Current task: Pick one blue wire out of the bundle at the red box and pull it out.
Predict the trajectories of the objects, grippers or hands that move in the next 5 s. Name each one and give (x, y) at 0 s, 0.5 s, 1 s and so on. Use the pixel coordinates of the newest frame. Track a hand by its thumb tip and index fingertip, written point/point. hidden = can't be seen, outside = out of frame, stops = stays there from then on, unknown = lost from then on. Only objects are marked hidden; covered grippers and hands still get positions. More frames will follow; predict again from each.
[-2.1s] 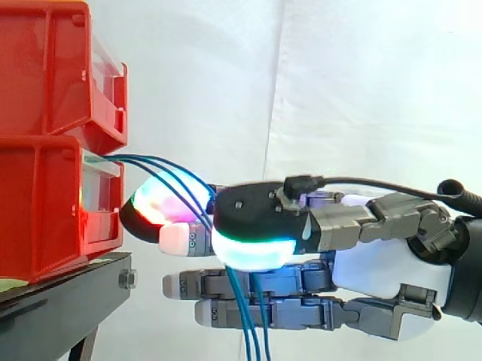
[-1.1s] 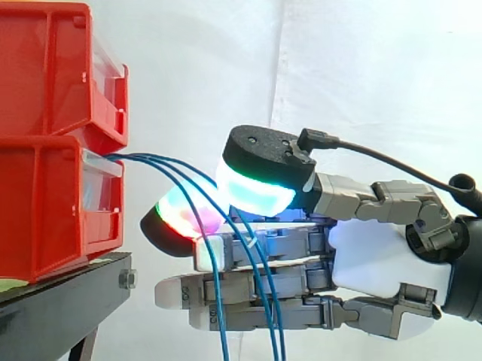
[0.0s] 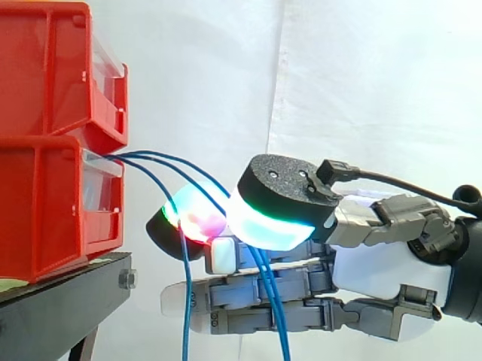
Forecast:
blue wire with white marker: (236, 207) (245, 205) (255, 202) (249, 203) (252, 205) (255, 205) (254, 208) (257, 209) (267, 208) (258, 208) (257, 211)
plain blue wire: (227, 217) (237, 215) (246, 211) (219, 226) (193, 236) (192, 237) (195, 237) (193, 236) (192, 238) stops
five-fingered robot hand: (247, 226)/(193, 211) (245, 167)/(208, 211) (242, 190)/(218, 212) (248, 211)/(211, 210) (247, 158)/(218, 212) (242, 185)/(221, 214) (241, 167)/(222, 216) (238, 187)/(226, 216) (239, 177)/(236, 217) (245, 159)/(230, 217) (243, 173)/(231, 223)

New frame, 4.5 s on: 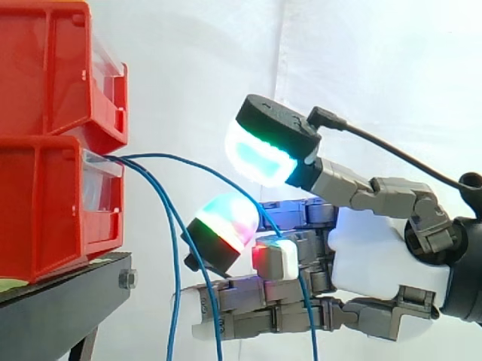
blue wire with white marker: (258, 208) (257, 211) (255, 214) (253, 217) (249, 217) (246, 218) (247, 219) (252, 216) (249, 218) (250, 218) (253, 222)
five-fingered robot hand: (245, 159)/(230, 217) (243, 173)/(231, 223) (240, 187)/(232, 229) (238, 201)/(233, 235) (239, 210)/(222, 238) (240, 214)/(215, 241) (240, 193)/(224, 239) (243, 189)/(234, 237) (241, 199)/(230, 239) (241, 183)/(230, 238) (238, 194)/(229, 238)

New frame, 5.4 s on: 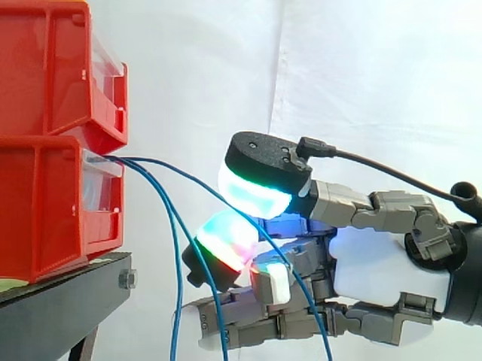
blue wire with white marker: (254, 223) (267, 195) (277, 185) (281, 200) (282, 219) (275, 254) (275, 256) (275, 256) (272, 255) (268, 254) (267, 253)
five-fingered robot hand: (238, 196)/(228, 237) (241, 162)/(231, 199) (245, 151)/(236, 184) (252, 172)/(245, 203) (259, 199)/(256, 227) (273, 244)/(269, 272) (273, 246)/(270, 275) stops

